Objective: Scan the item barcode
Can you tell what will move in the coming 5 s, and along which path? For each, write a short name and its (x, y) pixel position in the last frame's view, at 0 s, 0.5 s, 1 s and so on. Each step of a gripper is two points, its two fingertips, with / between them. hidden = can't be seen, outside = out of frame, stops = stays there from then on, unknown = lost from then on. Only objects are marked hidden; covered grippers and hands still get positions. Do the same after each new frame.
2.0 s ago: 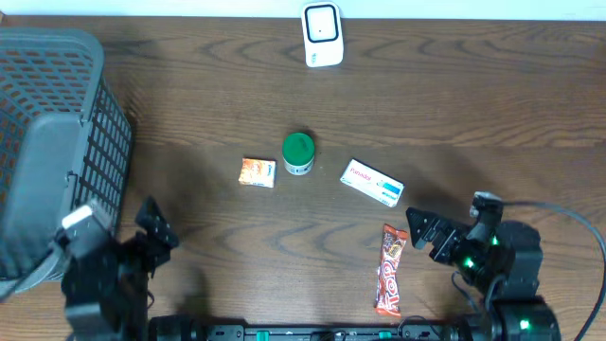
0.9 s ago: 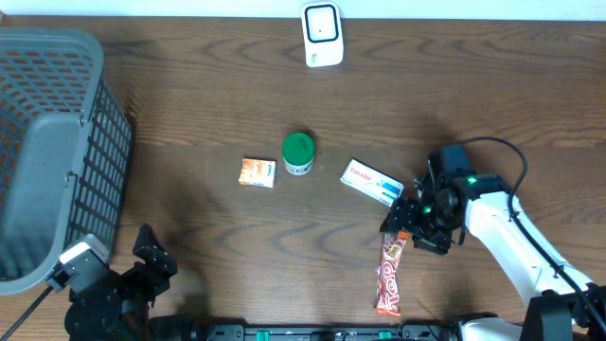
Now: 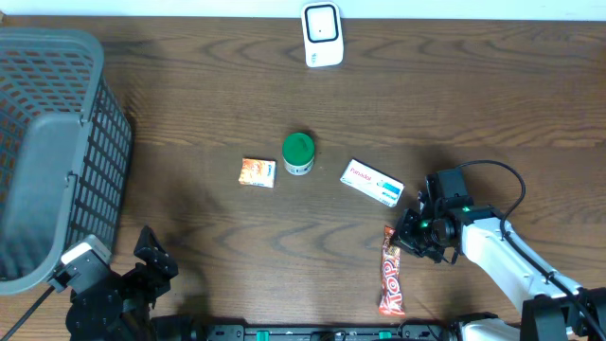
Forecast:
red-orange wrapped snack bar: (391, 271) (420, 265) (459, 189) hidden (410, 129) (364, 151) (351, 161) (343, 165) stops
robot's right gripper: (395, 243)/(395, 243) (432, 219)/(432, 219) (479, 150)/(479, 150) (451, 88)/(451, 88) (399, 102)/(399, 102) (340, 133)/(340, 133) (317, 151)/(321, 150) (291, 150)/(337, 148) (251, 191)/(293, 177) (239, 255)/(272, 223) (280, 196)/(319, 172)

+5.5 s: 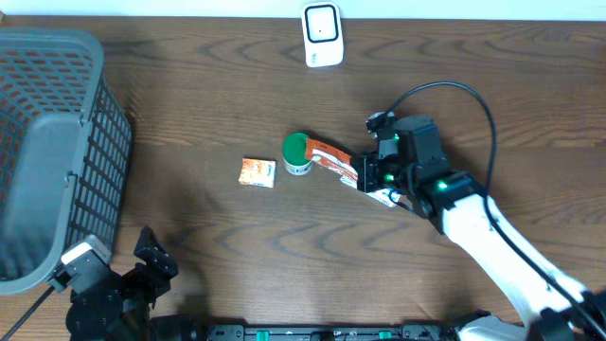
red-orange wrapped snack bar: (343, 165) (342, 163) (340, 159) (336, 156) (332, 152) (330, 152) (330, 152) (333, 150) (338, 148) stops
white Panadol box: (372, 183) (372, 183) (372, 184) (360, 187) (330, 198) (324, 198) (324, 198) (326, 191) (329, 180) (313, 190) (313, 190)
robot's right gripper: (351, 161)/(351, 161) (343, 165)/(343, 165) (354, 150)/(354, 150) (382, 167)/(382, 167) (347, 199)/(347, 199) (318, 202)/(318, 202) (339, 162)/(339, 162) (337, 166)/(337, 166) (346, 165)/(346, 165) (350, 144)/(350, 144) (346, 158)/(346, 158)

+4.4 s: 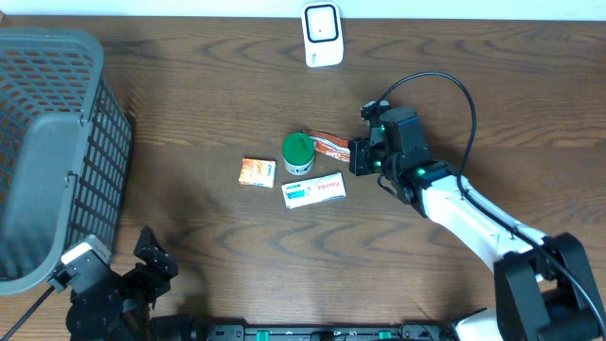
red-orange wrapped snack bar: (338, 148) (340, 144) (340, 145) (338, 143) (339, 145) (338, 144) (338, 148) (339, 155) (340, 161) stops
robot's right gripper: (349, 143)/(349, 143) (348, 158)/(348, 158) (346, 135)/(346, 135) (357, 151)/(357, 151) (360, 126)/(360, 126) (353, 147)/(353, 147) (363, 169)/(363, 169) (385, 151)/(385, 151) (374, 172)/(374, 172) (345, 170)/(378, 170) (337, 156)/(367, 153)

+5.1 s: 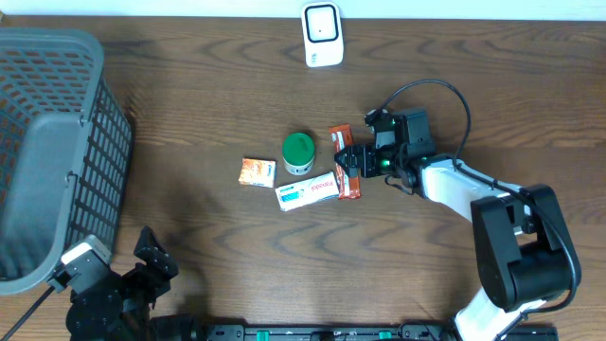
red-orange wrapped snack bar: (345, 162) (345, 162) (342, 163) (342, 170) (368, 176) (402, 175) (391, 193) (387, 190) (381, 188) (375, 187) (375, 187)
robot's right gripper: (336, 157)/(365, 152) (332, 160)/(359, 151) (335, 159)/(354, 151) (330, 160)/(330, 160) (365, 151)/(365, 151) (409, 169)/(409, 169) (378, 164)/(407, 178) (404, 189)/(404, 189) (388, 205)/(388, 205) (376, 199)/(377, 199) (366, 176)/(402, 176)

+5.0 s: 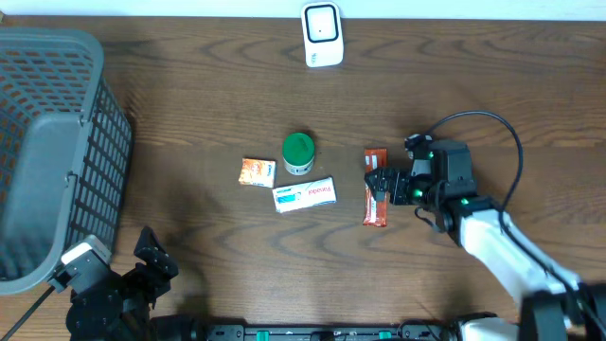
red-orange wrapped snack bar: (375, 187) (375, 187) (373, 187) (389, 180) (419, 170) (407, 172) (394, 174) (385, 158) (368, 71) hidden hidden
robot's right gripper: (366, 175)/(401, 176) (355, 174)/(386, 168) (358, 181)/(384, 173) (365, 192)/(365, 192) (426, 166)/(426, 166) (446, 173)/(446, 173) (394, 167)/(394, 167) (390, 168)/(390, 168) (369, 76)/(369, 76) outside outside

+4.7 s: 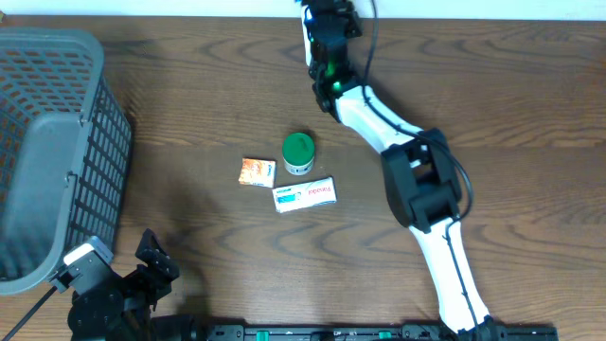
red-orange wrapped snack bar: hidden hidden (289, 28) hidden hidden (580, 165) (583, 174) (586, 184) stops
robot's right gripper: outside outside (289, 29)/(289, 29) outside (523, 75)/(523, 75) (574, 160)/(600, 169) (530, 99)/(572, 124) (332, 111)/(378, 118) (285, 131)/(331, 144) (281, 132)/(325, 142) (275, 153)/(316, 159)

